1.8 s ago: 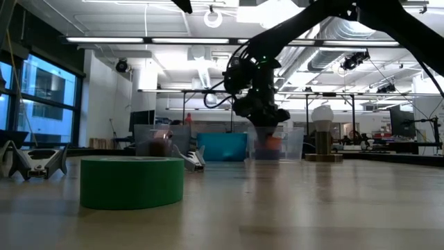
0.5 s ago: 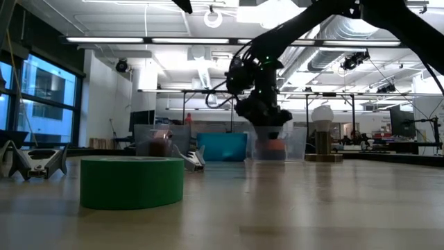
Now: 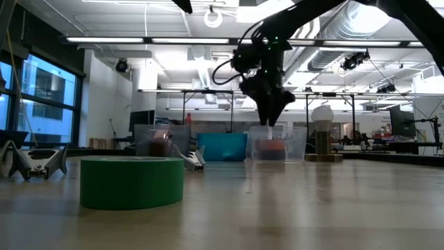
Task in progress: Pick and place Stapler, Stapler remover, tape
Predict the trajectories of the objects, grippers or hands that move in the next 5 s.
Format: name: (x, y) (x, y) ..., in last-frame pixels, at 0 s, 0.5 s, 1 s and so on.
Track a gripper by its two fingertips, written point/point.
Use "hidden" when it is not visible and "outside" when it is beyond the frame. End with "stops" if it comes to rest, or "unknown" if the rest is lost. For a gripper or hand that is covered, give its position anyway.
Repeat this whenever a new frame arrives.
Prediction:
green tape roll: (132, 183) (132, 183) (132, 183) (132, 183) (132, 183) (132, 183) (132, 183) (132, 183) (132, 183) (129, 183) (116, 172)
robot's left gripper: (185, 2)/(189, 4) (184, 3)/(188, 4) (182, 5)/(187, 5) (176, 8)/outside outside (153, 13)/outside (150, 55)/(168, 39) (132, 94)/(157, 78) (110, 120)/(136, 100) (103, 153)/(128, 138) (97, 165)/(106, 161)
robot's right gripper: (264, 125)/(271, 127) (264, 106)/(270, 108) (264, 76)/(269, 79) (270, 58)/(275, 61) (274, 40)/(278, 45) (285, 24)/(288, 29) (288, 22)/(291, 28) stops

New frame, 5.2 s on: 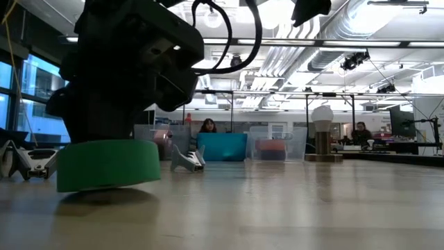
green tape roll: (108, 165) (173, 77) (225, 6) hidden hidden hidden hidden hidden hidden (263, 58) (266, 98)
robot's left gripper: (98, 164)/(101, 162) (174, 80)/(176, 80) outside outside outside outside outside outside outside outside outside
robot's right gripper: (291, 21)/(293, 27) (289, 19)/(291, 25) (278, 9)/(280, 17) outside outside outside outside outside (261, 8)/(261, 9) (255, 57)/(256, 58) (259, 102)/(260, 103)

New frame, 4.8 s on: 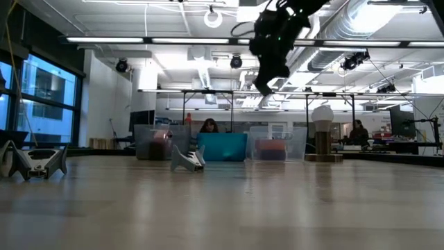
green tape roll: (263, 87) (271, 114) (278, 132) (280, 137) (280, 141) stops
robot's left gripper: outside (164, 1)/(172, 2) (163, 2)/(171, 3) (163, 2)/(172, 3) (163, 2)/(171, 4) (160, 5)/(167, 6) (154, 6)/(161, 7) stops
robot's right gripper: (257, 85)/(257, 86) (266, 120)/(267, 121) (273, 133)/(274, 134) (274, 137)/(276, 138) (271, 134)/(278, 136) (267, 112)/(275, 115) (250, 96)/(257, 101) (225, 79)/(232, 85) (217, 114)/(232, 122) (206, 127)/(221, 136) (198, 136)/(215, 145)

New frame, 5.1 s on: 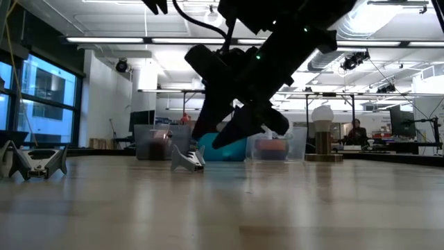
white staple remover: (187, 160) (187, 160) (190, 160) (195, 160) (195, 137) (202, 104) (215, 100) (232, 115) (231, 117) (230, 129) hidden
robot's right gripper: (197, 136)/(214, 145) (190, 145)/(208, 153) (193, 159)/(207, 163) (198, 159)/(201, 160) (196, 138)/(199, 139) (204, 99)/(206, 100) (214, 100)/(215, 101) (229, 113)/(230, 114) (226, 114)/(226, 114) (225, 128)/(227, 130) (224, 127)/(226, 129)

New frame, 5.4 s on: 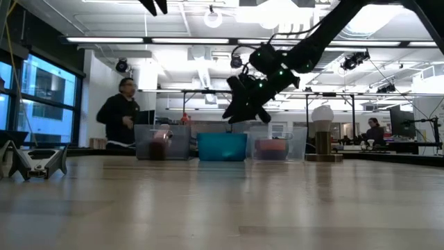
robot's left gripper: (153, 6)/(163, 5) (153, 4)/outside (156, 9)/(162, 2) (116, 32)/(117, 25) (81, 43)/(82, 35) (4, 80)/outside outside outside outside outside outside
robot's right gripper: (223, 118)/(227, 122) (233, 87)/(237, 91) (256, 55)/(262, 60) (266, 33)/(271, 40) (268, 22)/(272, 30) (269, 18)/(273, 27) stops

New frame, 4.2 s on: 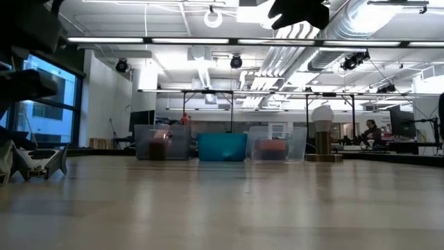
beige staple remover: (3, 163) (5, 164) (7, 164) (8, 165) (8, 165) (5, 164) (9, 143) (24, 102) hidden hidden hidden
robot's left gripper: outside outside outside outside outside outside outside (28, 63)/(14, 60) outside outside outside
robot's right gripper: (269, 17)/(272, 26) (269, 17)/(272, 26) (269, 18)/(273, 27) (270, 18)/(273, 27) (269, 17)/(273, 27) (269, 17)/(272, 26) (269, 17)/(272, 26) (269, 17)/(272, 26) outside/(264, 12) outside outside

